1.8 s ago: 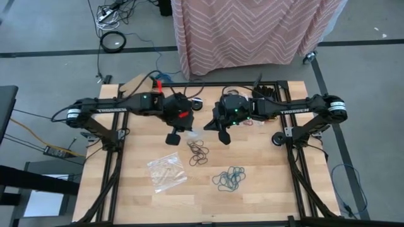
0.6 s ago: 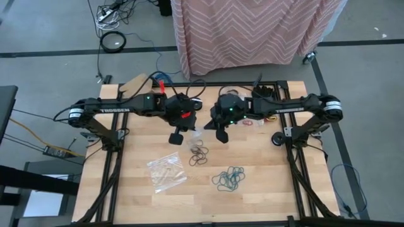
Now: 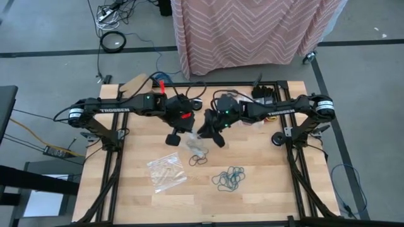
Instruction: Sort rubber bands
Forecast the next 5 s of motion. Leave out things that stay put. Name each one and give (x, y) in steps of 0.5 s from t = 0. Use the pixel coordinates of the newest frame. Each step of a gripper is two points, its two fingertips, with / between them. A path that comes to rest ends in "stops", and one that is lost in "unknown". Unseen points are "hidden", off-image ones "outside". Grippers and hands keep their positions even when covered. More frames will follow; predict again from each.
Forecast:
clear plastic zip bag: (196, 144) (193, 142) (194, 135) (197, 135) (198, 135) (198, 135) (193, 132) (185, 127) (177, 122) (177, 122) (184, 129)
robot's left gripper: (191, 132)/(191, 132) (196, 130)/(196, 130) (198, 123)/(198, 123) (205, 139)/(205, 139) (206, 140)/(206, 140) (206, 140)/(206, 140) (192, 134)/(192, 134) (180, 135)/(180, 135) (155, 122)/(155, 122) (162, 119)/(162, 119) (171, 129)/(171, 129)
robot's right gripper: (197, 138)/(197, 134) (199, 142)/(197, 136) (197, 140)/(196, 134) (196, 139)/(195, 133) (196, 139)/(196, 134) (196, 139)/(196, 134) (198, 136)/(198, 131) (204, 140)/(204, 135) (202, 151)/(202, 145) (204, 151)/(204, 151) (205, 133)/(205, 133)

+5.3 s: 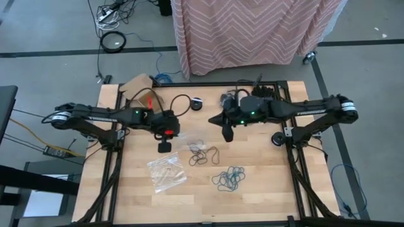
clear plastic zip bag: (191, 138) (184, 134) (182, 132) (180, 130) (179, 129) (179, 128) (185, 127) (194, 128) (204, 130) (211, 130) (212, 128)
black rubber band: (212, 154) (212, 154) (211, 152) (210, 149) (209, 147) (207, 143) (205, 134) (206, 123) (207, 111) (207, 105) (208, 106)
robot's left gripper: (177, 136)/(177, 136) (169, 132)/(169, 132) (163, 126)/(163, 126) (163, 126)/(163, 126) (163, 126)/(163, 126) (164, 124)/(164, 124) (167, 122)/(167, 122) (183, 130)/(183, 130) (194, 126)/(194, 126) (196, 127)/(196, 127) (198, 122)/(198, 122)
robot's right gripper: (209, 121)/(209, 121) (219, 146)/(219, 146) (211, 155)/(211, 152) (211, 153)/(211, 145) (217, 148)/(218, 142) (213, 147)/(213, 146) (209, 131)/(209, 131) (208, 105)/(208, 105) (208, 101)/(208, 101) stops

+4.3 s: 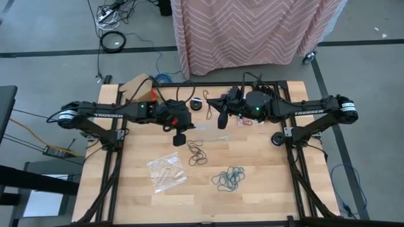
clear plastic zip bag: (210, 131) (212, 129) (213, 127) (215, 125) (214, 127) (214, 130) (212, 132) (208, 134) (202, 135) (199, 136) (198, 139)
black rubber band: (207, 105) (208, 105) (208, 106) (209, 107) (209, 109) (209, 112) (209, 116) (210, 121) (211, 126) (210, 130) (206, 134)
robot's left gripper: (195, 127)/(195, 127) (199, 123)/(199, 123) (198, 122)/(198, 122) (198, 119)/(198, 119) (194, 118)/(194, 118) (197, 124)/(197, 124) (198, 123)/(198, 123) (196, 121)/(196, 121) (198, 120)/(198, 120) (200, 121)/(200, 121) (202, 128)/(202, 128)
robot's right gripper: (208, 100)/(208, 100) (208, 100)/(208, 100) (208, 100)/(208, 100) (210, 104)/(210, 104) (211, 110)/(211, 110) (211, 109)/(211, 109) (212, 111)/(212, 111) (211, 119)/(211, 119) (213, 124)/(213, 124) (214, 132)/(214, 129) (202, 138)/(202, 133)

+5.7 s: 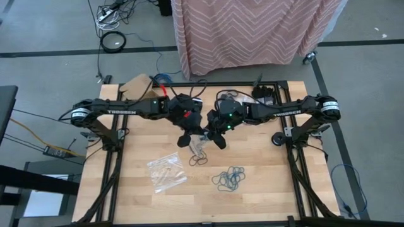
clear plastic zip bag: (198, 143) (198, 144) (199, 145) (200, 144) (202, 142) (199, 131) (187, 105) (175, 112) (194, 131) (197, 139) (203, 141)
black rubber band: (202, 140) (203, 140) (204, 139) (206, 139) (208, 138) (206, 131) (193, 106) (179, 117) (199, 135) (204, 143) (211, 146)
robot's left gripper: (205, 135)/(205, 135) (208, 137)/(208, 137) (199, 134)/(199, 134) (193, 131)/(193, 131) (192, 130)/(192, 130) (194, 130)/(194, 130) (171, 106)/(171, 106) (158, 110)/(158, 110) (180, 126)/(180, 126) (193, 128)/(193, 128) (193, 134)/(193, 134)
robot's right gripper: (200, 138)/(199, 134) (200, 138)/(200, 134) (203, 139)/(203, 135) (204, 140)/(204, 136) (207, 134)/(207, 129) (212, 139)/(211, 132) (210, 138)/(210, 132) (214, 145)/(214, 139) (204, 127)/(204, 125) (208, 126)/(208, 126) (209, 127)/(209, 127)

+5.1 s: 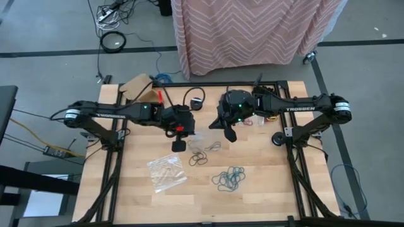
clear plastic zip bag: (204, 141) (204, 142) (203, 144) (199, 144) (196, 141) (193, 134) (188, 127) (188, 117) (187, 115) (181, 124) (176, 131)
black rubber band: (213, 146) (211, 147) (208, 150) (202, 152) (197, 149) (196, 141) (195, 134) (196, 123) (195, 121) (188, 130) (184, 137)
robot's left gripper: (194, 134)/(194, 134) (197, 131)/(197, 131) (201, 130)/(201, 130) (205, 132)/(205, 132) (203, 136)/(203, 136) (186, 131)/(186, 131) (172, 124)/(172, 124) (174, 115)/(174, 115) (170, 114)/(170, 114) (168, 124)/(168, 124) (163, 128)/(163, 128)
robot's right gripper: (209, 128)/(209, 128) (212, 132)/(212, 132) (213, 137)/(213, 135) (205, 143)/(203, 137) (203, 140)/(202, 135) (211, 136)/(209, 130) (220, 124)/(217, 117) (221, 104)/(220, 96) (214, 98)/(215, 93) (198, 128)/(199, 124) (203, 145)/(203, 141)

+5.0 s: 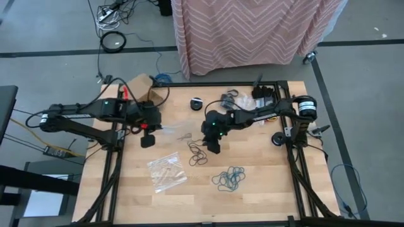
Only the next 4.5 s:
clear plastic zip bag: (176, 131) (170, 125) (169, 125) (170, 125) (177, 128) (183, 130) (184, 131) (185, 130) (188, 129) (195, 132)
black rubber band: (184, 137) (178, 131) (177, 130) (178, 130) (184, 132) (190, 135) (192, 136) (193, 136) (196, 133) (202, 137)
black rubber band: (196, 147) (196, 147) (197, 147) (200, 146) (211, 144) (223, 143) (230, 145) (235, 146) (232, 143) (222, 124)
black rubber band: (198, 154) (198, 154) (198, 154) (200, 152) (211, 149) (222, 145) (226, 149) (227, 153) stops
robot's left gripper: (163, 128)/(163, 128) (154, 124)/(154, 124) (154, 124)/(154, 124) (155, 122)/(155, 122) (168, 126)/(168, 126) (168, 126)/(168, 126) (168, 127)/(168, 127) (168, 128)/(168, 128) (172, 125)/(172, 125) (180, 128)/(180, 128)
robot's right gripper: (203, 145)/(203, 141) (198, 148)/(198, 143) (198, 148)/(198, 147) (200, 137)/(200, 137) (213, 116)/(213, 116) (226, 139)/(226, 138) (226, 145)/(228, 140) (227, 145)/(229, 141) (227, 140)/(227, 140) (226, 117)/(226, 117)

